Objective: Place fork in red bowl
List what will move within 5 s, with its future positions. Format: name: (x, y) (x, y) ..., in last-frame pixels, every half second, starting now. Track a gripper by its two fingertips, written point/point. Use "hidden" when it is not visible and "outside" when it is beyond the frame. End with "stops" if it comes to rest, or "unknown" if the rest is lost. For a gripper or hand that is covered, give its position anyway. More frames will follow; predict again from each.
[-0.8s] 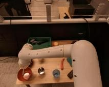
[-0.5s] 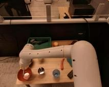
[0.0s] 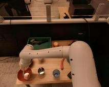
silver fork: (24, 72) (23, 72) (23, 73) (24, 73) (25, 73) (26, 73) stops
robot's right gripper: (22, 70)/(21, 70) (23, 70)/(20, 71) (27, 69)/(15, 71) (28, 69)/(14, 71) stops

